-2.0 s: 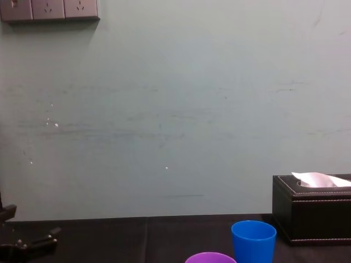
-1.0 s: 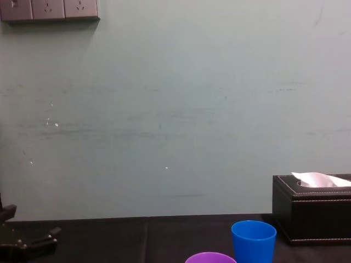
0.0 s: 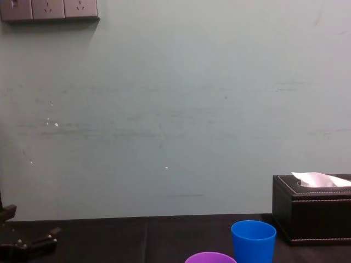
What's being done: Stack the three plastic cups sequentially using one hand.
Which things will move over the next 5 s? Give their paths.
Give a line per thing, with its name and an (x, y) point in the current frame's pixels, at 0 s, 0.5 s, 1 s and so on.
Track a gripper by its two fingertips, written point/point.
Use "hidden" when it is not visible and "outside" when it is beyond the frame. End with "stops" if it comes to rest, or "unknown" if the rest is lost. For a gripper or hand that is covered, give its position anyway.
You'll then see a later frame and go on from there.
yellow plastic cup: hidden hidden hidden hidden (324, 251) (316, 223) (293, 199) (278, 197) (263, 194) (260, 196) (258, 199)
right gripper: outside outside outside outside outside (301, 225)/(334, 205) (274, 196)/(307, 178) (260, 193)/(291, 177) (245, 190)/(275, 175) (242, 191)/(271, 177) (241, 194)/(270, 180)

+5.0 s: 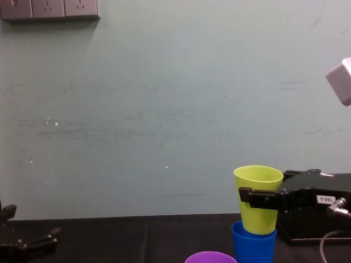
yellow plastic cup: (258, 199) (257, 204) (256, 212) (255, 217) (253, 241) stops
right gripper: (241, 194)/(270, 180) (240, 200)/(269, 185) (239, 207)/(268, 192) (238, 207)/(268, 191) (237, 208)/(269, 188) (243, 209)/(276, 189) (266, 223)/(304, 203) (288, 237)/(332, 217) (287, 256)/(333, 258) outside outside

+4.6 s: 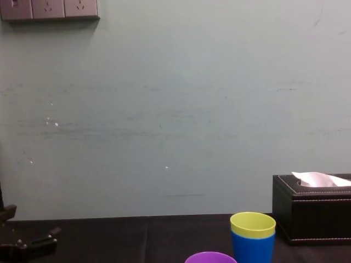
purple plastic cup: (211, 259) (211, 259) (211, 259) (210, 258) (210, 258) (208, 258) (206, 258) (209, 253) (228, 228) (246, 204) (256, 189)
right gripper: outside outside (228, 262)/(260, 262) (220, 262)/(254, 262) (207, 262)/(244, 262) (199, 262)/(235, 262) (195, 262)/(228, 262) (198, 258)/(231, 256) (215, 231)/(247, 224) (233, 204)/(263, 191) (242, 187)/(271, 172)

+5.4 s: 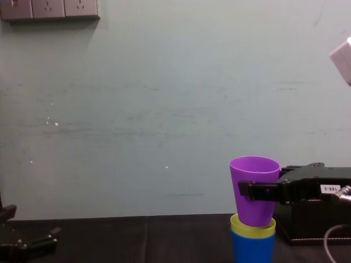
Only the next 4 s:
purple plastic cup: (255, 190) (257, 192) (255, 199) (254, 207) (253, 215) (253, 231) (253, 235) stops
right gripper: (240, 187)/(269, 173) (243, 188)/(271, 174) (241, 196)/(269, 182) (239, 203)/(268, 189) (238, 207)/(269, 192) (236, 208)/(270, 192) (262, 212)/(297, 195) (295, 218)/(331, 199) (315, 221)/(350, 202)

